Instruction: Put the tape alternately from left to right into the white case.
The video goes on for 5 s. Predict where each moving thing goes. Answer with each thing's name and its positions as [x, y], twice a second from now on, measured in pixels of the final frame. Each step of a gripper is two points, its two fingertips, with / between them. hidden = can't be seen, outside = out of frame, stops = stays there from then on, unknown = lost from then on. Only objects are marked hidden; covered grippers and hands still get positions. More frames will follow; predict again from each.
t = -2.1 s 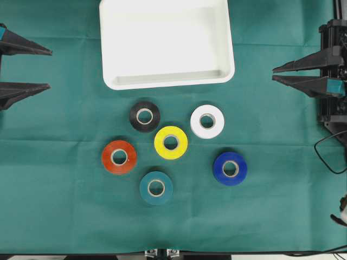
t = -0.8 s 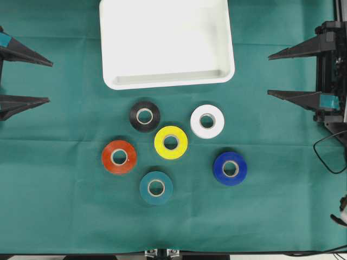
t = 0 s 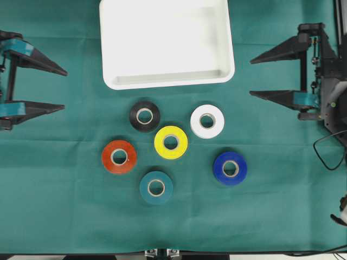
robot's left gripper: [68, 77]/[65, 106] [85, 85]/[82, 112] [94, 90]/[92, 116] stops
robot's right gripper: [254, 97]/[254, 59] [238, 96]/[240, 61] [222, 100]/[225, 67] [220, 99]/[223, 66] [222, 102]/[225, 69] [223, 129]/[224, 97] [212, 134]/[214, 103] [209, 139]/[212, 110] [206, 142]/[209, 114] [204, 145]/[206, 117] [204, 135]/[205, 125]

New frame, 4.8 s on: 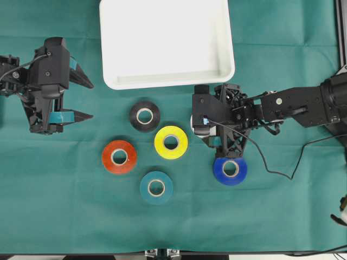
white tape roll: [207, 121] [206, 118] [203, 114] [196, 100] [197, 51] [204, 21] [204, 15] [202, 14] [200, 19] stops
robot's right gripper: [203, 143]/[206, 118] [203, 135]/[204, 125] [202, 134]/[203, 123] [199, 127]/[200, 116] [189, 71]/[192, 60] [196, 35]/[200, 25] [196, 29]/[200, 20] [195, 28]/[199, 19] [191, 35]/[202, 12] [190, 37]/[201, 13] [179, 78]/[184, 51]

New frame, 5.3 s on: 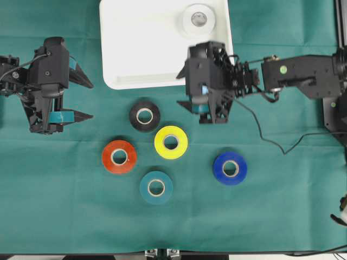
red tape roll: [119, 157] [119, 157] [119, 157] [119, 157] [119, 157] [119, 157] [119, 157] [119, 156] [119, 155] [114, 158] [109, 157]
robot's left gripper: [93, 89]/[92, 114] [93, 89]/[92, 114] [91, 97]/[91, 121] [97, 117]/[97, 140] [109, 132]/[108, 155] [117, 136]/[116, 159] [118, 132]/[119, 154] [120, 137]/[121, 148] [121, 142]/[121, 145] [116, 146]/[116, 149] [110, 144]/[110, 147]
robot's right gripper: [178, 101]/[180, 73] [187, 127]/[188, 98] [191, 125]/[192, 98] stops

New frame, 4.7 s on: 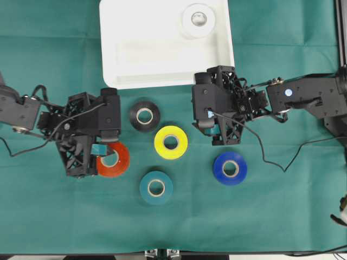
red tape roll: [111, 159] [108, 156] [113, 109] [119, 64] [127, 39] [131, 25] stops
robot's left gripper: [113, 145]/[113, 148] [110, 144]/[109, 147] [117, 96]/[117, 99] [118, 52]/[118, 55] [130, 22]/[130, 25] [132, 11]/[133, 14] [131, 3]/[132, 20] outside/[130, 28] [124, 42]/[120, 73] [118, 78]/[112, 108] [116, 104]/[109, 134]

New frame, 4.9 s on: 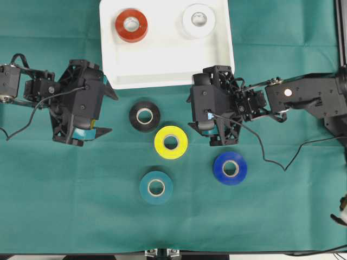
yellow tape roll: [171, 142] [171, 142] [171, 142] [171, 142] [171, 142] [171, 142] [171, 142] [170, 142] [166, 139] [165, 137] [164, 121]
robot's left gripper: [117, 100]/[110, 130] [109, 114]/[104, 144] stops
robot's right gripper: [189, 127]/[190, 99] [189, 127]/[189, 99] [189, 128]/[190, 100] [187, 151]/[184, 123] [184, 160]/[181, 132] [177, 166]/[172, 140] [173, 165]/[169, 139] [172, 161]/[169, 142] [169, 157]/[167, 145] [167, 157]/[166, 145] [167, 150]/[165, 138]

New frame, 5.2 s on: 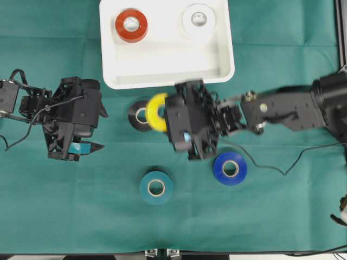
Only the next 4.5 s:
yellow tape roll: [163, 112] [170, 70] [170, 54] [170, 56] [171, 57] stops
robot's right gripper: [164, 132]/[163, 120] [165, 85]/[166, 74] [166, 73]/[168, 62] [166, 74]/[167, 63] [169, 72]/[170, 61] [167, 80]/[172, 53] [166, 80]/[171, 51] [166, 103]/[167, 72] [167, 122]/[166, 91] [175, 135]/[172, 104]

